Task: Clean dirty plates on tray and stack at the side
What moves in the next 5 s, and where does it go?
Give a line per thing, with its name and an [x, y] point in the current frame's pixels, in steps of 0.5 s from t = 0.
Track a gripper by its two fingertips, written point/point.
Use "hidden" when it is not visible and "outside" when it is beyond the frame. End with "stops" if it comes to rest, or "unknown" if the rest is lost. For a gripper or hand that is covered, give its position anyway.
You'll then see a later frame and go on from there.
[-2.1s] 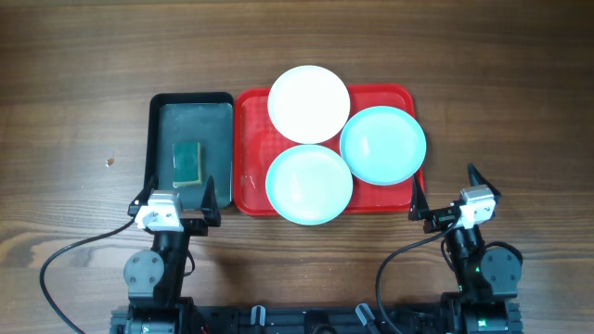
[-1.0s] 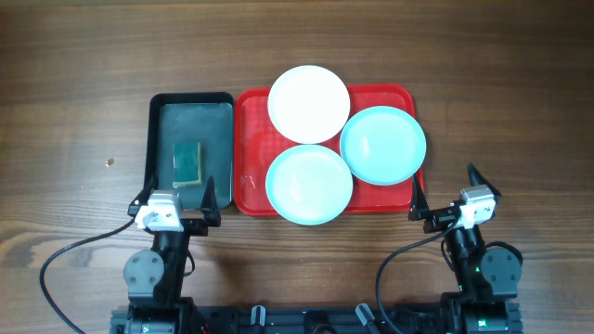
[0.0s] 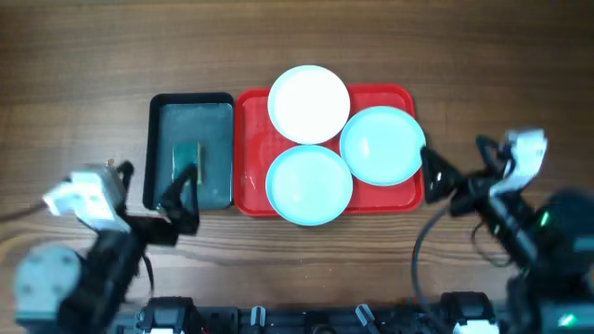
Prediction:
robot's left gripper: [134, 161]/[191, 165] [156, 137]/[204, 123] [168, 119]/[198, 111] [166, 117]/[195, 109] [165, 117]/[196, 109] [176, 159]/[195, 154] [167, 150]/[187, 145] [175, 156]/[192, 155] [179, 161]/[191, 160] [177, 158]/[190, 156] [180, 164]/[193, 162]
robot's right gripper: [426, 146]/[477, 135] [391, 90]/[420, 91] [349, 104]/[362, 102] [345, 97]/[353, 96] [348, 100]/[348, 100] stops

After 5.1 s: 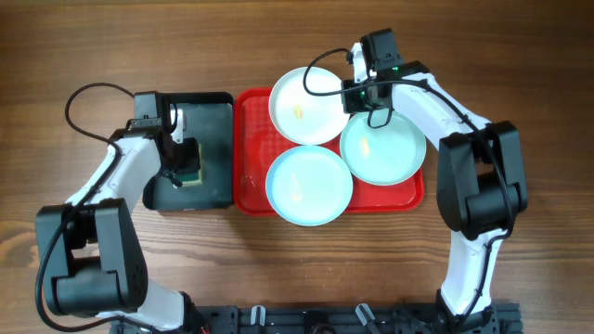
white plate: [309, 106] [308, 107] [307, 108] [303, 109] [300, 111] [296, 112] [291, 114] [286, 117] [285, 117] [289, 117] [293, 119]
green and yellow sponge: [187, 164] [182, 150] [177, 135] [179, 128] [182, 121] [184, 113] [189, 114] [195, 115] [199, 115] stops
robot's left gripper: [180, 164]/[193, 163] [188, 165]/[188, 165] [173, 134]/[173, 134] [173, 131]/[173, 131] [183, 124]/[183, 124] [181, 110]/[181, 110] [194, 96]/[194, 96] [193, 110]/[194, 110] stops
robot's right gripper: [348, 101]/[349, 100] [348, 101]/[349, 100] [346, 101]/[346, 101] [342, 103]/[342, 103] [338, 105]/[346, 105] [335, 107]/[335, 107] [328, 108]/[328, 108] [320, 102]/[330, 101] [322, 102]/[323, 102] [324, 107]/[336, 104] [331, 106]/[331, 106]

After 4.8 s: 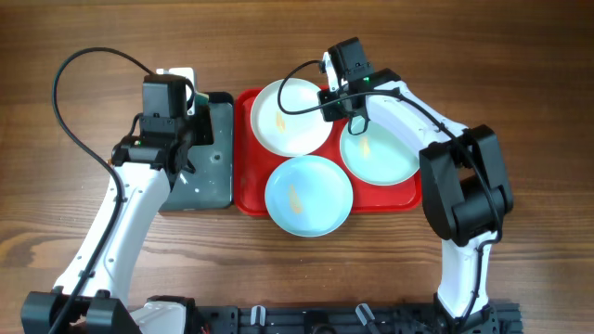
white plate: [291, 117] [292, 121] [285, 124] [284, 124] [284, 125] [283, 126] [280, 127] stops
green and yellow sponge: [199, 116] [211, 111] [234, 105] [265, 120] [265, 124] [266, 124] [259, 122] [258, 131] [285, 114] [265, 130] [278, 126]
robot's left gripper: [194, 115]/[194, 115] [208, 106]/[208, 106] [239, 103]/[239, 103] [267, 118]/[267, 118] [265, 124]/[265, 124] [294, 125]/[294, 125] [260, 118]/[260, 118] [260, 130]/[260, 130] [287, 115]/[287, 115] [258, 134]/[258, 133] [288, 128]/[288, 128]
robot's right gripper: [329, 106]/[332, 105] [330, 111]/[331, 111] [323, 113]/[323, 113] [321, 114]/[322, 114] [321, 114]/[322, 114] [318, 116]/[318, 116] stops

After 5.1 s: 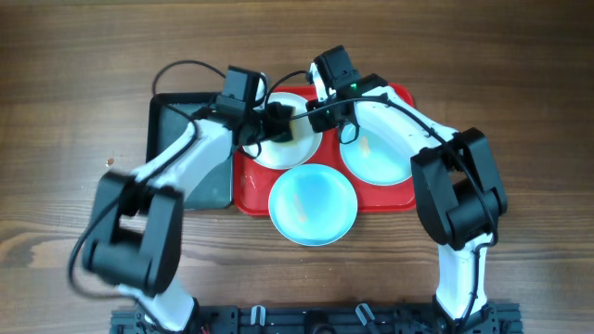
white plate: [281, 131] [281, 131] [281, 131] [281, 131] [280, 131] [269, 97] [232, 90] [207, 75] [196, 68] [224, 70] [300, 73]
green and yellow sponge: [281, 125] [193, 123] [184, 131] [181, 140] stops
robot's left gripper: [285, 125]/[285, 125] [180, 119]/[180, 119] [184, 132]/[184, 132] [177, 137]/[177, 137] [175, 136]/[175, 136] [175, 137]/[175, 137] [175, 140]/[176, 140] stops
robot's right gripper: [318, 118]/[318, 118] [308, 121]/[328, 115] [312, 119]/[323, 116] [315, 118]/[321, 117] [317, 117]/[317, 117] [308, 76]/[308, 76] [257, 74]/[258, 74] [222, 45]/[223, 45] [207, 39]/[207, 39] [227, 61]/[228, 61] [315, 61]/[316, 61]

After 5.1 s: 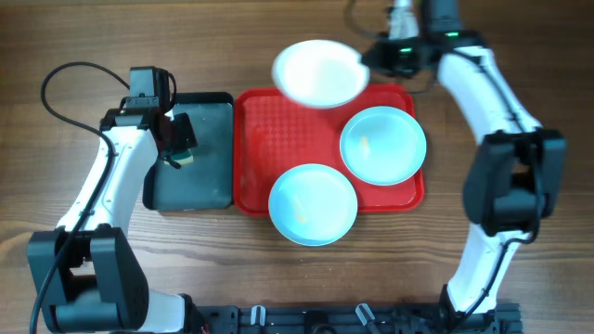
white plate: [320, 73] [455, 83] [466, 94] [463, 97] stops
light blue plate: [313, 205] [313, 205] [313, 205] [313, 205] [313, 205] [313, 205] [313, 205] [308, 196] [303, 186] [297, 174] [291, 157]
robot's right gripper: [367, 59]/[367, 59] [511, 101]/[512, 101] [505, 115]/[505, 115] [472, 116]/[494, 128] [391, 148]/[403, 151] [370, 192]/[371, 192] [354, 201]/[364, 201] [351, 203]/[353, 203] [350, 204]/[350, 204] [330, 141]/[330, 141] [324, 135]/[324, 135]

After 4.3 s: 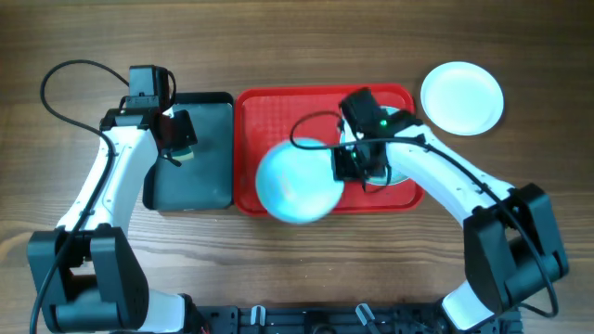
light blue plate: [300, 181] [294, 164] [287, 147] [286, 140] [287, 140] [287, 140] [293, 133] [295, 134] [295, 137] [290, 137] [284, 137]
robot's left gripper: [176, 137]/[176, 137] [176, 137]/[176, 137] [176, 137]/[176, 137] [176, 137]/[176, 137] [176, 137]/[176, 137] [176, 137]/[176, 137] [176, 137]/[176, 137] [175, 135]/[176, 135] [175, 135]/[176, 135] [177, 132]/[177, 132] [185, 127]/[185, 127]
robot's right gripper: [340, 175]/[340, 175] [324, 132]/[324, 132] [323, 133]/[323, 133] [320, 121]/[328, 119] [318, 82]/[334, 74] [313, 112]/[325, 105] [321, 113]/[321, 113] [324, 120]/[336, 118] [330, 124]/[336, 123] [329, 115]/[329, 115] [321, 124]/[321, 124]

